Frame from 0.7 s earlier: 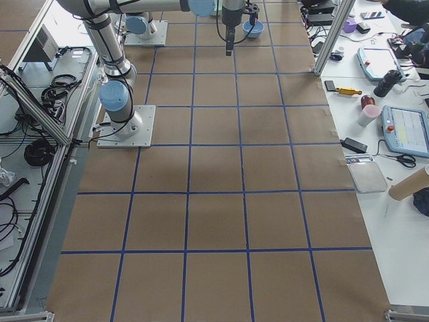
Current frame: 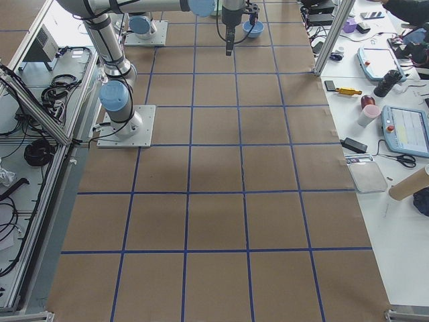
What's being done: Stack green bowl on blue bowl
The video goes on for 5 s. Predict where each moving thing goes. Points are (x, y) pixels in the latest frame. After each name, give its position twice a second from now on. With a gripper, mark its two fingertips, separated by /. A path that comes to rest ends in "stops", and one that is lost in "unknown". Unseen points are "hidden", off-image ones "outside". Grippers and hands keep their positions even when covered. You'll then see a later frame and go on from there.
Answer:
green bowl: (212, 9) (212, 9) (212, 9) (212, 9) (212, 9) hidden hidden hidden hidden (255, 15) (254, 21)
right gripper: outside outside outside outside (212, 5)/(212, 2) outside outside outside outside (254, 11)/(254, 9) (253, 17)/(253, 15)

